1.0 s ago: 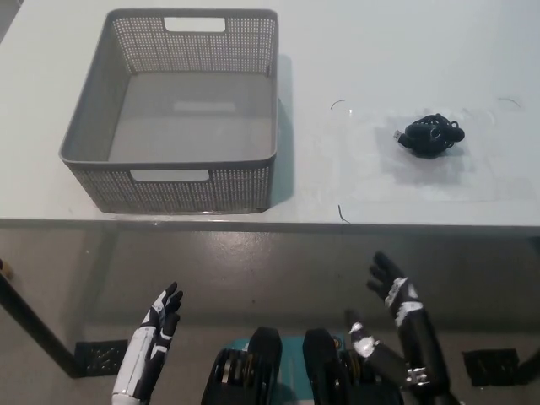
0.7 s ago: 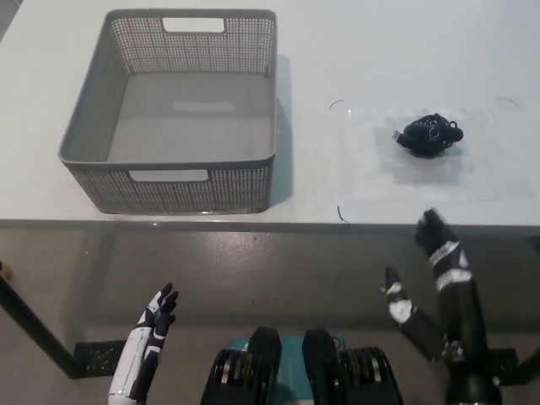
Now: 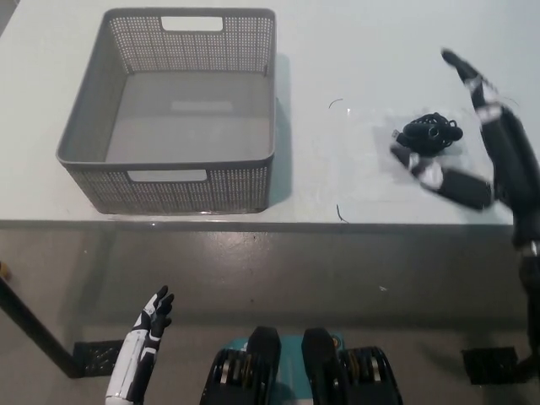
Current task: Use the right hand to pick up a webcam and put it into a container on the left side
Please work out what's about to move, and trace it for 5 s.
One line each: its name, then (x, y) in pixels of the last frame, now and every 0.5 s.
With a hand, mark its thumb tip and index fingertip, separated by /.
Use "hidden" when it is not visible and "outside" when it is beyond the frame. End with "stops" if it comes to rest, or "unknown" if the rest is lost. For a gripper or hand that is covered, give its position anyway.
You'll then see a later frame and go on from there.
black webcam with bundled cable: (430, 136) (430, 136) (430, 136) (430, 136) (430, 136) (430, 136) (432, 136) (438, 136) (450, 130) (457, 121) hidden
left robot hand: (166, 319)/(166, 286) (161, 337)/(162, 306) (158, 341)/(159, 311) (156, 340)/(158, 309) (155, 339)/(156, 308) (155, 341)/(157, 310) (156, 339)/(157, 309) (156, 334)/(156, 303) (157, 331)/(155, 299) (157, 325)/(154, 293) (156, 323)/(156, 291)
right robot hand: (392, 149)/(444, 52) (365, 62)/(409, 0) (379, 83)/(404, 28) (381, 105)/(403, 53) (388, 117)/(409, 68) (391, 148)/(409, 105) (395, 150)/(413, 108) (412, 149)/(425, 114) (434, 141)/(444, 114) (424, 87)/(438, 70) (394, 3)/(409, 0)

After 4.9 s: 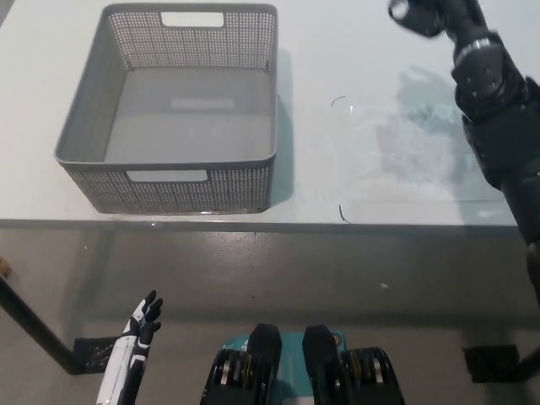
black webcam with bundled cable: hidden hidden (164, 4) (181, 65) (207, 130) (220, 157) stops
left robot hand: (156, 323)/(154, 291) (158, 321)/(160, 289) (162, 326)/(166, 294) (171, 319)/(176, 286) (176, 312)/(180, 280) (178, 309)/(181, 277) (178, 310)/(181, 279) (177, 315)/(181, 284) (175, 320)/(178, 288) (169, 318)/(173, 286) (161, 319)/(165, 288)
right robot hand: (394, 3)/(409, 0) outside (141, 9)/(154, 0) (163, 73)/(174, 49) (169, 127)/(184, 79) (167, 102)/(193, 39) outside outside (353, 161)/(408, 59) (371, 299)/(415, 229) (354, 330)/(395, 270)

